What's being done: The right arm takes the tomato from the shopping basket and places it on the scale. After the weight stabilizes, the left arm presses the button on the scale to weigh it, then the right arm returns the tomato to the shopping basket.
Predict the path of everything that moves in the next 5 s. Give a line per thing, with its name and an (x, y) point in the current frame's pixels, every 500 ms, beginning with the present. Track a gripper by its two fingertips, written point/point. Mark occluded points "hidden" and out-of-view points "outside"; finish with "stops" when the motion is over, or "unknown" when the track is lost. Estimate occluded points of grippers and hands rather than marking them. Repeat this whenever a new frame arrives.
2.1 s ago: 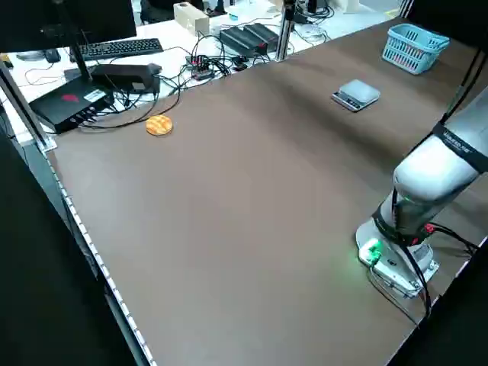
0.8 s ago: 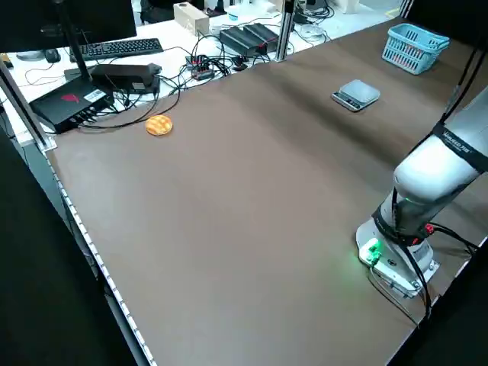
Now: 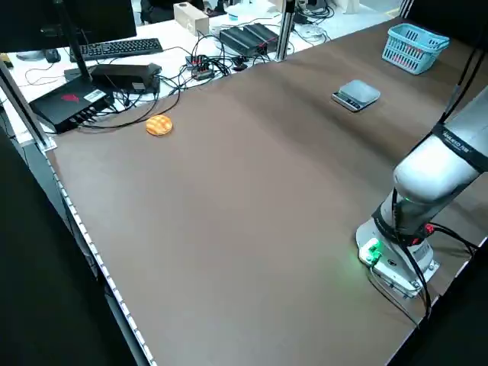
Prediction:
red-orange tomato: hidden hidden hidden hidden hidden hidden hidden (419, 36) (418, 24) (404, 36) (391, 47)
left gripper: (289, 11)/(312, 8) (288, 16)/(311, 13) (288, 22)/(311, 18) (290, 31)/(314, 25) (290, 34)/(316, 29) (290, 37)/(316, 32) (284, 38)/(311, 33) (280, 40)/(306, 34) stops
right gripper: outside outside (409, 41)/(419, 35) (410, 44)/(418, 40) (410, 46)/(419, 41) (411, 47)/(420, 42) (411, 43)/(420, 38) (411, 39)/(420, 33) (413, 27)/(422, 21) (398, 38)/(408, 32) (384, 49)/(394, 43)

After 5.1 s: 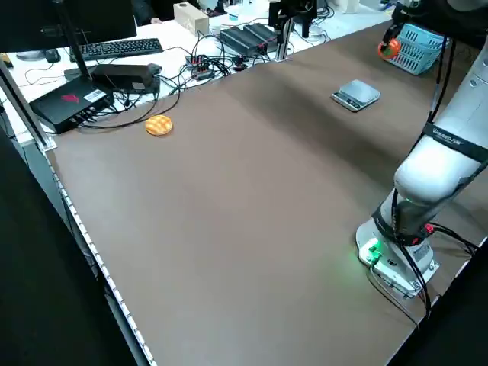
red-orange tomato: (389, 49) (374, 65) (366, 75) (362, 79) stops
right gripper: (382, 50)/(392, 44) (365, 67)/(375, 61) (358, 76)/(368, 70) (355, 81)/(365, 75) stops

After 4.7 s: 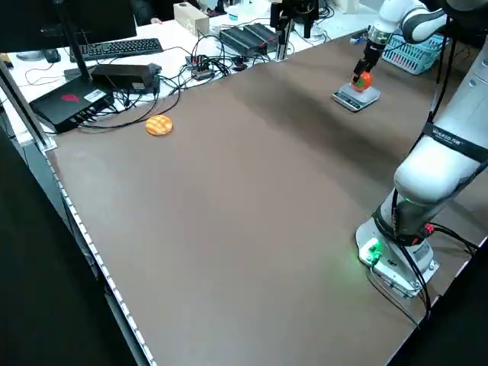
left gripper: (282, 43)/(307, 38) (282, 43)/(307, 38) (282, 43)/(307, 38) (283, 43)/(308, 38) (283, 43)/(308, 38) (284, 44)/(308, 39) (293, 48)/(309, 45) (301, 53)/(309, 51) (308, 57)/(312, 56) (313, 60)/(316, 60) (318, 63)/(320, 63)

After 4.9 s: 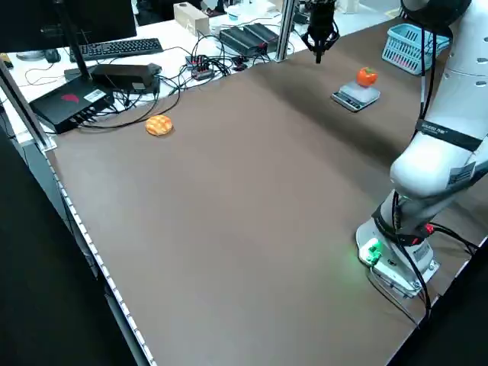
left gripper: (317, 63)/(319, 63) (318, 64)/(321, 63) (320, 64)/(322, 64) (322, 64)/(324, 64) (332, 61)/(335, 61) (344, 74)/(347, 74) (355, 86)/(357, 86) (356, 89)/(358, 89) (355, 93)/(357, 93) (353, 97)/(356, 97) (353, 98)/(355, 98)

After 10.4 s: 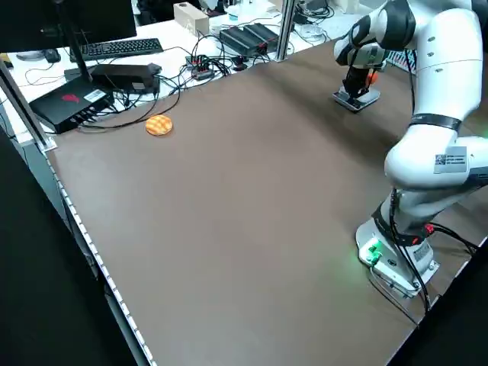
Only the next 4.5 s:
left gripper: (350, 103)/(352, 103) (349, 99)/(351, 99) (348, 95)/(350, 95) (344, 85)/(347, 85) (339, 72)/(341, 72) (331, 66)/(333, 66) (321, 65)/(323, 65) (311, 65)/(313, 65) (303, 61)/(305, 61) (289, 53)/(292, 53)

